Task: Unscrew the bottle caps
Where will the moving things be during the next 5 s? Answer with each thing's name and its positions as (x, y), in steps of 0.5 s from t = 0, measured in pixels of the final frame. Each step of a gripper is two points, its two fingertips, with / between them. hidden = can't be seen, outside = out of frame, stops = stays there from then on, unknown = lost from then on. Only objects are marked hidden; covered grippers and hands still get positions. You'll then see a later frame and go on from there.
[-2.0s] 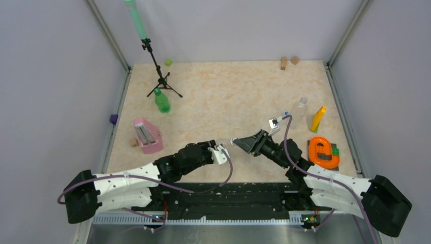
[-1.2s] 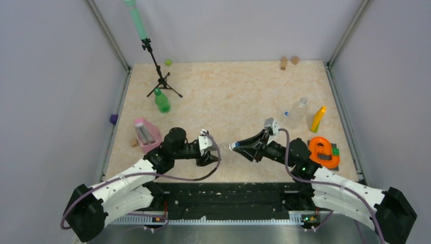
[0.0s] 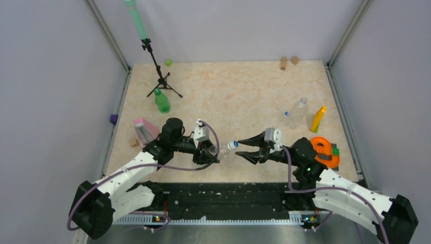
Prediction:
clear plastic bottle: (222, 150) (219, 140) (217, 140) (218, 143) (216, 145) (216, 145) (217, 145) (222, 145) (209, 137) stops
blue and white bottle cap: (233, 145) (231, 135) (228, 135) (231, 140) (232, 142) (231, 142) (232, 141) (238, 142) hidden hidden hidden
robot's left gripper: (220, 152)/(220, 160) (215, 142)/(218, 149) (210, 137)/(215, 144) (211, 139)/(215, 147) (212, 141)/(215, 148) (212, 141)/(215, 148) (218, 143)/(220, 152) (219, 154)/(218, 161) (210, 139)/(213, 147) stops
robot's right gripper: (235, 151)/(237, 141) (234, 147)/(241, 134) (241, 137)/(247, 135) (237, 136)/(242, 138) (233, 138)/(236, 140) (232, 141)/(233, 142) (231, 142)/(232, 137) (237, 153)/(237, 147) (242, 108)/(246, 106) (256, 117)/(260, 116) (256, 118)/(261, 118)

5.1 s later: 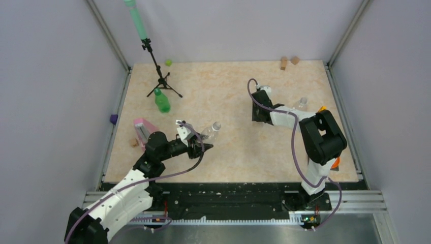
clear plastic bottle: (208, 133) (211, 135) (214, 137) (216, 140) (219, 137) (236, 129) (263, 120) (268, 118) stops
robot's left gripper: (209, 137)/(213, 144) (210, 139)/(214, 146) (215, 142)/(218, 149) (219, 143)/(221, 151) (218, 141)/(221, 148) (210, 130)/(220, 145) (197, 125)/(211, 137) (196, 126)/(211, 138) (196, 126)/(211, 138) (194, 125)/(209, 136) (190, 124)/(207, 134)
robot's right gripper: (256, 117)/(262, 117) (250, 103)/(259, 102) (229, 127)/(235, 121) (224, 131)/(229, 126) (223, 131)/(226, 129) (238, 123)/(242, 121) (262, 107)/(267, 106) (268, 104)/(273, 104) (266, 106)/(273, 106) (264, 106)/(275, 106) (264, 105)/(277, 104)

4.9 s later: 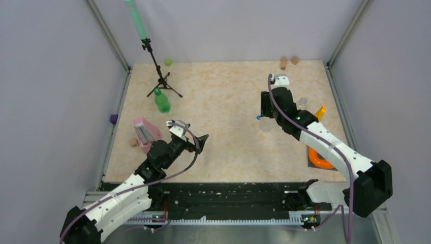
green plastic bottle: (162, 101) (162, 101) (162, 101) (162, 101) (162, 101) (162, 101) (183, 117) (207, 144) (217, 157) (219, 160) (220, 162)
robot's left gripper: (191, 125)/(208, 134) (185, 122)/(203, 129) (159, 97)/(180, 95) (147, 94)/(165, 89) (150, 94)/(165, 90) (155, 94)/(161, 92) (177, 97)/(183, 98) (208, 132)/(211, 136) (221, 144)/(221, 149) (225, 148)/(224, 153) (224, 140)/(224, 151)
robot's right gripper: (264, 106)/(277, 105) (263, 95)/(278, 93) (234, 109)/(248, 102) (234, 120)/(247, 112) (229, 125)/(242, 117) (227, 128)/(239, 121) (226, 140)/(237, 134) (218, 154)/(227, 145) (219, 160)/(226, 148) (217, 161)/(220, 152) (217, 159)/(220, 152)

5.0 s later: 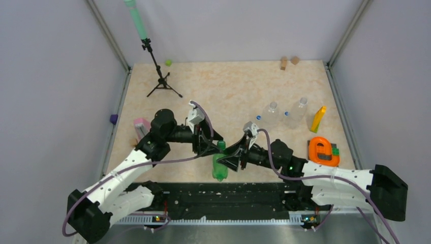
green plastic bottle: (220, 162) (227, 150) (231, 144) (230, 143) (229, 142) (228, 142) (224, 150) (222, 149) (222, 148) (222, 148) (221, 154)
robot's left gripper: (224, 139)/(224, 150) (215, 131)/(221, 146) (224, 137)/(227, 151) (231, 143)/(232, 153) (232, 145)/(232, 150) (227, 142)/(229, 149) (220, 150)/(222, 159) (217, 144)/(219, 154) (218, 144)/(219, 154) (217, 145)/(219, 155) (217, 153)/(219, 162)
robot's right gripper: (217, 159)/(220, 152) (226, 143)/(232, 139) (231, 138)/(236, 135) (229, 138)/(233, 135) (229, 137)/(232, 135) (230, 141)/(237, 137) (237, 143)/(243, 141) (237, 150)/(240, 148) (237, 147)/(241, 145) (236, 147)/(239, 146) (236, 156)/(238, 152)

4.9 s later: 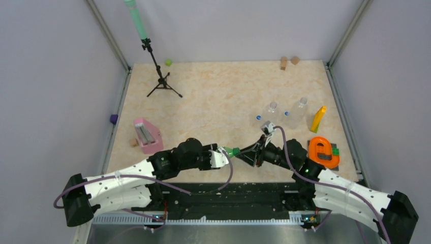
green plastic bottle: (222, 154) (219, 160) (221, 153) (221, 151) (220, 154) (219, 156) (219, 155) (220, 149) (218, 144) stops
robot's left gripper: (217, 151)/(219, 161) (215, 159)/(216, 168) (217, 151)/(219, 160) (216, 146)/(218, 155) (215, 147)/(217, 156) (216, 152)/(217, 162) (217, 160)/(216, 169) (216, 145)/(218, 154) (213, 139)/(216, 148) stops
robot's right gripper: (236, 154)/(238, 151) (233, 159)/(234, 156) (233, 155)/(238, 145) (234, 146)/(238, 143) (234, 146)/(235, 145) (232, 151)/(233, 148) (232, 157)/(232, 153) (235, 151)/(241, 135) (234, 138)/(240, 136) (233, 137)/(236, 136) (233, 139)/(234, 139)

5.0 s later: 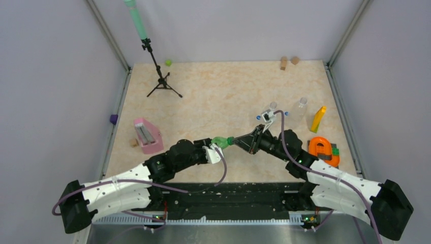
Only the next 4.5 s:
green plastic bottle: (216, 144) (215, 150) (216, 144) (216, 143) (218, 153) (218, 150) (217, 144) stops
robot's left gripper: (212, 141)/(216, 150) (213, 148)/(215, 158) (213, 141)/(216, 151) (213, 140)/(216, 150) (217, 150)/(219, 160) (217, 155)/(217, 164) (216, 141)/(219, 152) stops
robot's right gripper: (233, 140)/(233, 139) (229, 144)/(230, 141) (228, 140)/(234, 133) (227, 138)/(230, 136) (229, 151)/(230, 145) (230, 154)/(230, 146) (231, 140)/(236, 133) stops

